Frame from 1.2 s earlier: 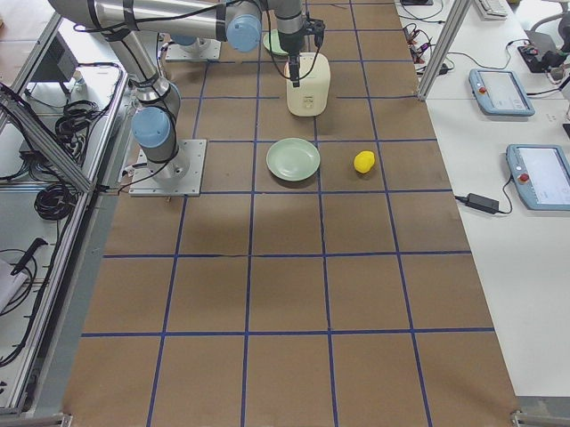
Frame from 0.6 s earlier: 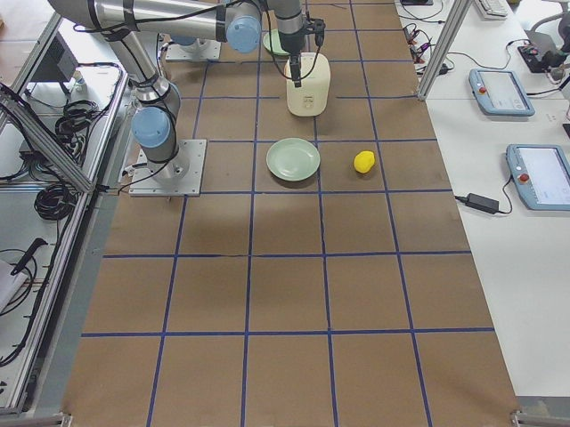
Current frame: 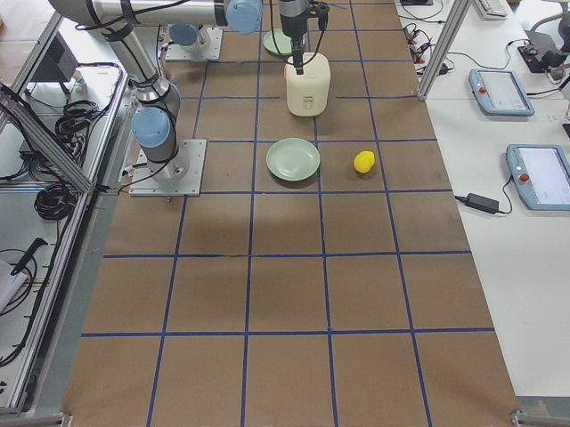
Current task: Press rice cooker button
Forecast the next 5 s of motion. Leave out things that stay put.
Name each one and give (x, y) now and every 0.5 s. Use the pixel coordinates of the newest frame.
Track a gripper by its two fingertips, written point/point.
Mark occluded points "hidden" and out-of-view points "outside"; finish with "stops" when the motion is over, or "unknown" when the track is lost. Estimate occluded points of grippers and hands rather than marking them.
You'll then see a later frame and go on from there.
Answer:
robot gripper: (298, 74)/(301, 74) (303, 69)/(305, 69) (307, 64)/(310, 64) (306, 60)/(308, 60) (302, 56)/(305, 56) (301, 59)/(304, 59) (304, 65)/(307, 65) (311, 68)/(313, 68) (313, 71)/(315, 71) (311, 74)/(313, 74) (309, 76)/(312, 76)

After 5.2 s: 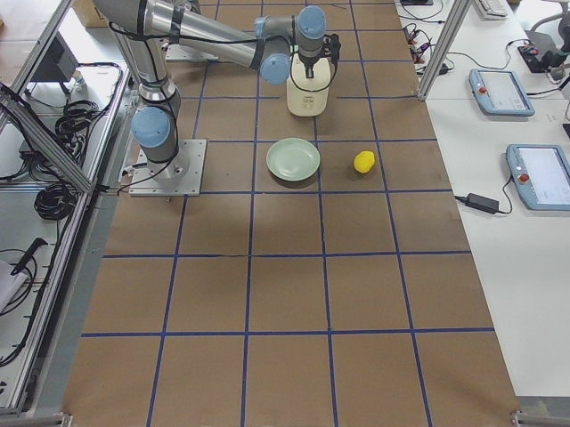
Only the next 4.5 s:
cream rice cooker lid: (307, 68) (307, 68) (307, 65) (307, 60) (307, 56) (307, 49) (307, 42) (306, 36) stops
robot gripper: (308, 77)/(311, 77) (310, 80)/(313, 80) (310, 79)/(312, 79) (308, 75)/(310, 75) (306, 71)/(308, 71) (311, 68)/(313, 68) (316, 65)/(319, 65) (321, 64)/(324, 64) (320, 66)/(322, 66) (318, 69)/(320, 69)

